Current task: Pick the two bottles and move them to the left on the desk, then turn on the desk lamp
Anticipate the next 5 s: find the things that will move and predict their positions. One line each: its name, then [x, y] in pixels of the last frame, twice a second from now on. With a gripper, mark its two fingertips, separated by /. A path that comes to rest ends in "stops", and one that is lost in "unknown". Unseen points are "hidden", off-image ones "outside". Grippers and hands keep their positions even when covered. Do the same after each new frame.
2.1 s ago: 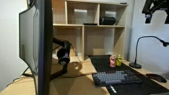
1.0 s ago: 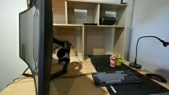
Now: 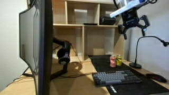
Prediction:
gripper: [143, 36]/[126, 39] [128, 51]/[118, 50] [122, 55]/[117, 52] [116, 54]/[113, 50] [116, 56]/[114, 52] [116, 61]/[114, 56] [115, 54]/[113, 49] [115, 56]/[113, 52] [114, 59]/[112, 55] [113, 59]/[111, 55] [115, 58]/[113, 53]

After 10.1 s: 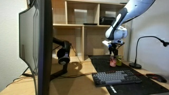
pink soda can: [113, 61] [113, 61] [113, 61] [113, 61] [112, 61] [107, 60] [101, 57] [94, 58] [88, 59] [83, 60] [81, 62]
gripper: [114, 58]/[110, 54] [114, 59]/[110, 55] [115, 60]/[112, 56] [113, 60]/[112, 56] [113, 60]/[112, 57] [109, 59]/[108, 56] [100, 55]/[98, 52] [96, 55]/[94, 52] [85, 56]/[83, 52] [84, 59]/[81, 55] [82, 61]/[79, 58]

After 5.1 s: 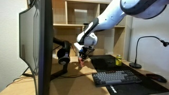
pink soda can: [81, 62] [82, 61] stops
gripper: [82, 60]/[80, 57] [83, 59]/[81, 56] [85, 59]/[83, 56] [85, 60]/[83, 57] [84, 60]/[82, 57] [85, 60]/[82, 56] [88, 54]/[85, 50] [106, 48]/[102, 46] [110, 47]/[108, 46] [117, 50]/[117, 49] [118, 51]/[117, 49]

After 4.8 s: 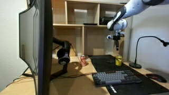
gripper: [118, 50]/[117, 49] [118, 54]/[117, 52] [117, 55]/[118, 53] [117, 55]/[118, 53] [116, 55]/[117, 54] [115, 54]/[118, 52] [114, 53]/[118, 51] [122, 43]/[125, 41] [128, 43]/[129, 44] [125, 51]/[126, 51] [123, 53]/[124, 53]

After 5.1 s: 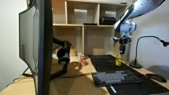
yellow soda can: [119, 60] [119, 60] [119, 60] [118, 60] [118, 60] [117, 60] [116, 60] [116, 60] [113, 60] stops
gripper: [121, 55]/[123, 54] [119, 55]/[122, 53] [120, 55]/[122, 54] [119, 56]/[122, 55] [117, 56]/[120, 55] [118, 57]/[120, 55] [117, 57]/[119, 55] [116, 57]/[118, 56] [116, 58]/[117, 57] [116, 57]/[116, 57] [113, 46]/[112, 47]

